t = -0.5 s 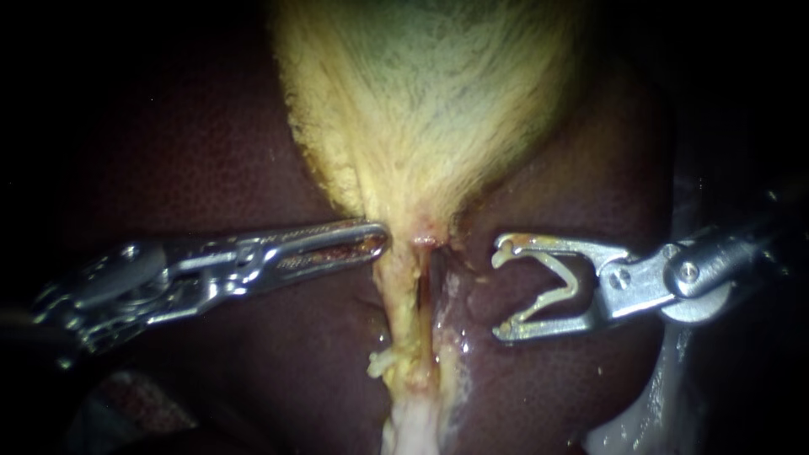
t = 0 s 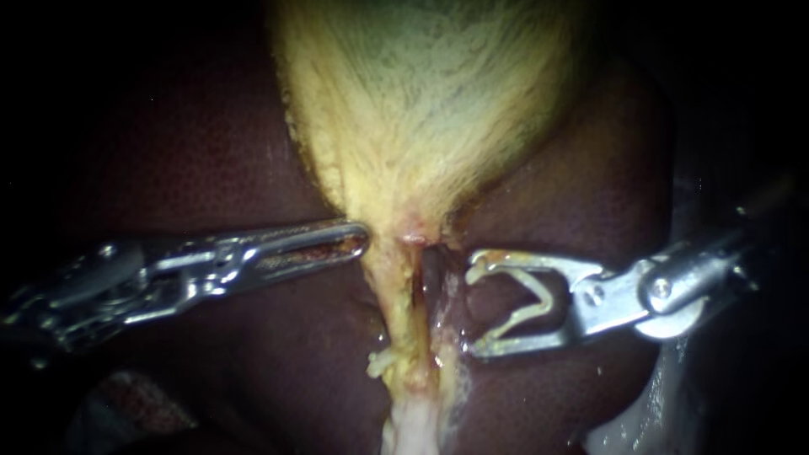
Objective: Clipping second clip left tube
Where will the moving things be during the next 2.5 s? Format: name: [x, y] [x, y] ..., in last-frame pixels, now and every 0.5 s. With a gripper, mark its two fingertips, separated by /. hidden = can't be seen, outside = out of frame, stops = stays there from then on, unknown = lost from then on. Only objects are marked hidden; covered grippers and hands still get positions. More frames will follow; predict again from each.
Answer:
white surgical clip: [512, 302] [420, 343] [417, 328] [397, 339] [384, 348] [374, 355]
yellowish duct tube: [398, 308] [378, 311] [372, 313] stops
left gripper: [368, 231]/[368, 243] [330, 240]/[330, 252] [326, 246]/[326, 258] [330, 250]/[330, 261] [334, 249]/[334, 261] [338, 249]/[338, 260]
right gripper: [471, 258]/[464, 350] [380, 307]/[380, 389] [389, 292]/[379, 370] [374, 308]/[359, 372] [357, 330]/[347, 367] [344, 348]/[338, 363]

